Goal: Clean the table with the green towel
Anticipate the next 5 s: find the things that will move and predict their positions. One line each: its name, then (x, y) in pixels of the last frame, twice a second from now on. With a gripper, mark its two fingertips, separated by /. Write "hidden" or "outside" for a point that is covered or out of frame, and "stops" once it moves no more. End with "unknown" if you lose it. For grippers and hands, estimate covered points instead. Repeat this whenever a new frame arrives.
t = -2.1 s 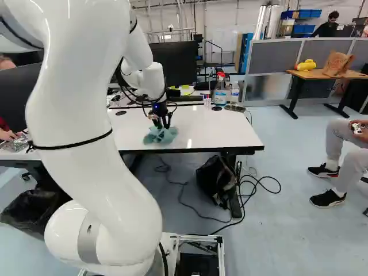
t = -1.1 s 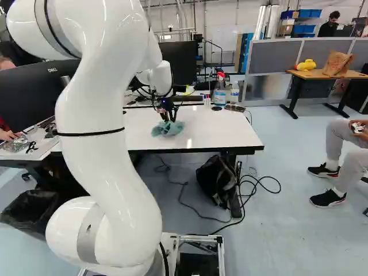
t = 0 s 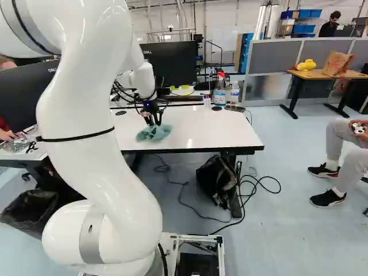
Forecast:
green towel: (154, 132) (159, 133) (165, 132) (166, 129) (164, 126) (163, 122) (157, 121) (148, 123) (139, 126) (135, 128) (137, 124)
robot's right gripper: (157, 132)/(160, 132) (163, 134)/(165, 134) (171, 132)/(174, 132) (171, 128)/(173, 128) (168, 126)/(170, 126) (167, 121)/(170, 121) (162, 119)/(164, 119) (153, 120)/(155, 121) (144, 124)/(147, 124) (140, 126)/(143, 126) (141, 122)/(144, 122)

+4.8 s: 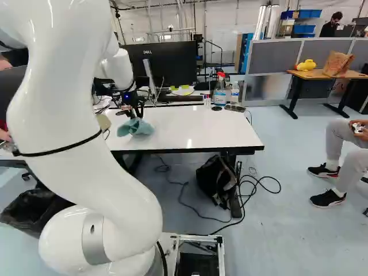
green towel: (135, 128) (139, 118) (142, 111) (144, 108) (147, 105) (147, 103) (149, 115) (149, 118) stops
robot's right gripper: (140, 125)/(143, 125) (144, 116)/(146, 116) (147, 109)/(149, 109) (150, 105)/(152, 106) (151, 102)/(153, 103) (151, 100)/(153, 100) (146, 99)/(158, 100) (142, 98)/(161, 98) (145, 99)/(165, 100) (148, 101)/(168, 103) (145, 104)/(167, 106)

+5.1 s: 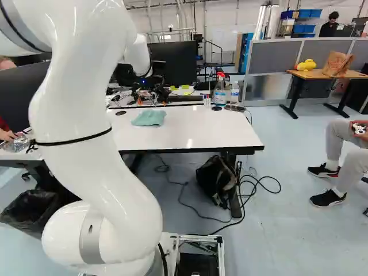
robot's right gripper: (145, 105)/(167, 107) (141, 109)/(165, 110) (138, 112)/(162, 114) (138, 113)/(163, 114) (140, 114)/(164, 115) (144, 116)/(168, 117) (148, 119)/(172, 119) (153, 122)/(176, 123) (156, 126)/(180, 126) (157, 129)/(182, 129) (157, 131)/(182, 131)

